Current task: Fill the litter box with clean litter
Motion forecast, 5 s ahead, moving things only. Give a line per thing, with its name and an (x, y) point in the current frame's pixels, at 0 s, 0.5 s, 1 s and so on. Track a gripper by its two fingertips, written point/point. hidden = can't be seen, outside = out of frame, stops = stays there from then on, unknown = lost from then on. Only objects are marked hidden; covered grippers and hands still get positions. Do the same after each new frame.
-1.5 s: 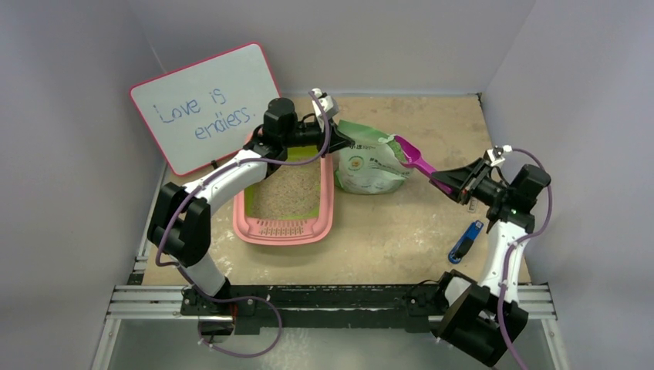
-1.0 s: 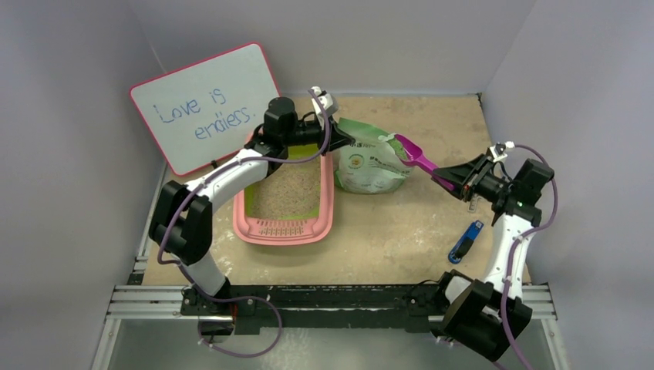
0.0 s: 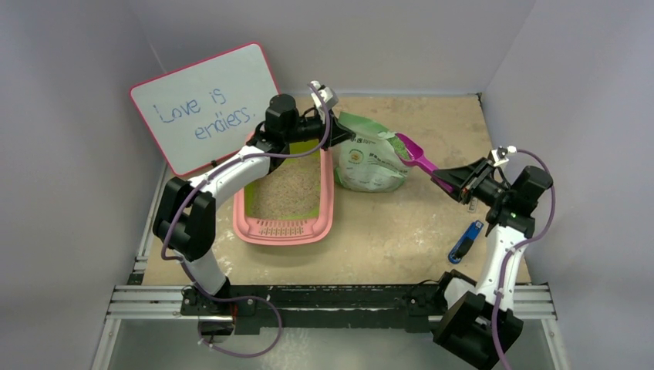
magenta litter scoop: (414, 156) (414, 156) (415, 156) (415, 155) (416, 155) (415, 155) (405, 160) (396, 165) (380, 174) (348, 186) (323, 169)
robot's right gripper: (434, 171)/(434, 175) (434, 171)/(434, 176) (436, 170)/(435, 173) (433, 174)/(433, 178) (431, 177)/(431, 181) (433, 177)/(431, 180) (429, 174)/(428, 177) (418, 181)/(418, 184) (407, 192)/(407, 195) (372, 196)/(374, 199) (338, 177)/(342, 179)

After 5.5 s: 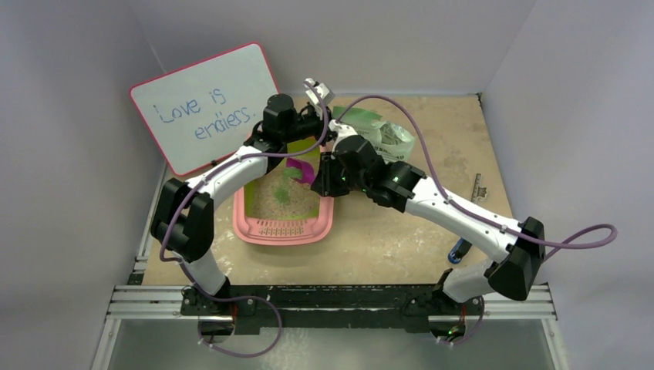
magenta litter scoop: (306, 173) (311, 171) (315, 183) (341, 166) (372, 165) (400, 151) (403, 153) (398, 150) (396, 151) (393, 155) (391, 158)
robot's left gripper: (347, 125)/(348, 126) (347, 125)/(347, 126) (346, 125)/(347, 126) (347, 126)/(348, 127) (347, 129)/(348, 130) (347, 132)/(347, 133) (346, 134)/(347, 135) (346, 136)/(347, 137) stops
robot's right gripper: (313, 186)/(320, 184) (318, 185)/(325, 182) (323, 196)/(330, 193) (360, 179)/(365, 179) (404, 180)/(410, 180) (420, 166)/(427, 167) (414, 156)/(422, 158) (409, 151)/(416, 152) (409, 164)/(416, 165) (404, 165)/(412, 166) (396, 169)/(403, 169)

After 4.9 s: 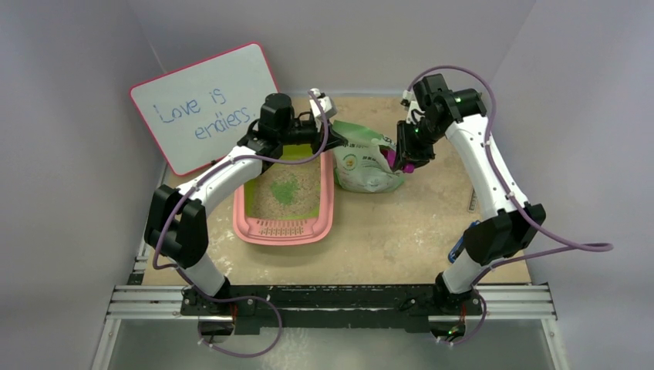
robot's right gripper: (396, 169)/(403, 170) (396, 175)/(404, 175) (390, 167)/(397, 167) (392, 163)/(409, 165) (385, 158)/(399, 160) (388, 158)/(399, 161) (386, 155)/(394, 157) (394, 141)/(401, 142) (399, 138)/(407, 139) (393, 146)/(400, 147) (402, 148)/(405, 152)

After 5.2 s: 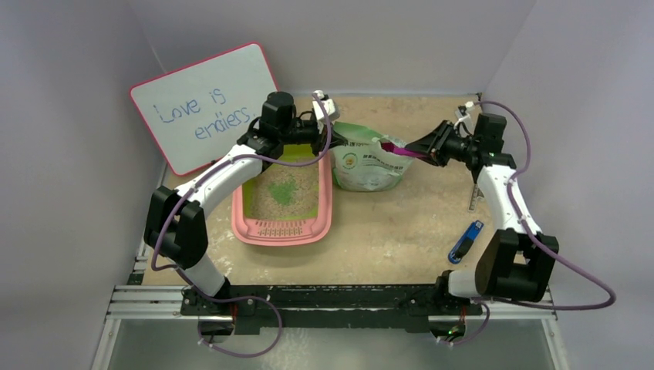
robot's right gripper: (407, 147)/(409, 150) (421, 148)/(422, 152) (427, 151)/(426, 155) (429, 153)/(427, 157) (436, 149)/(436, 153) (438, 147)/(439, 151) (414, 145)/(418, 148) (389, 143)/(395, 144) (390, 145)/(394, 148) (411, 142)/(411, 146) (428, 148)/(427, 152)

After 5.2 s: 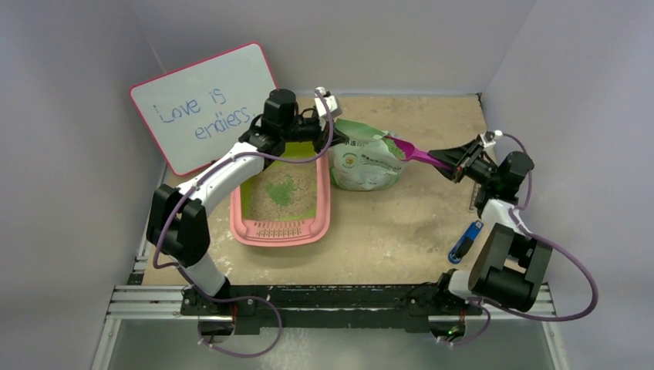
magenta litter scoop: (412, 153) (413, 152) (415, 153) (418, 153) (411, 155) (398, 161) (378, 171) (354, 179) (327, 170) (307, 169) (305, 168)
robot's right gripper: (429, 152)/(428, 156) (433, 154)/(430, 158) (437, 156)/(435, 160) (446, 156)/(444, 160) (446, 156)/(443, 160) (431, 167)/(428, 170) (414, 171)/(412, 174) (381, 176)/(381, 180) (349, 167)/(351, 170) (321, 165)/(326, 167) (319, 161)/(325, 162)

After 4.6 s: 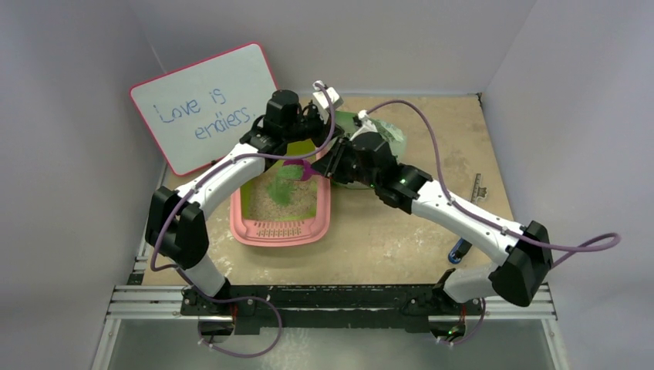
magenta litter scoop: (302, 170) (306, 168) (314, 164) (343, 161) (391, 149) (408, 142) (401, 148) (395, 149) (389, 148) (390, 147) (395, 148)
robot's right gripper: (313, 165)/(319, 167) (320, 160)/(327, 161) (317, 169)/(324, 169) (363, 157)/(367, 159) (416, 140)/(421, 142) (423, 134)/(429, 137) (412, 136)/(418, 139) (395, 143)/(402, 144) (383, 144)/(389, 144) (387, 145)/(390, 147) (398, 142)/(398, 146)

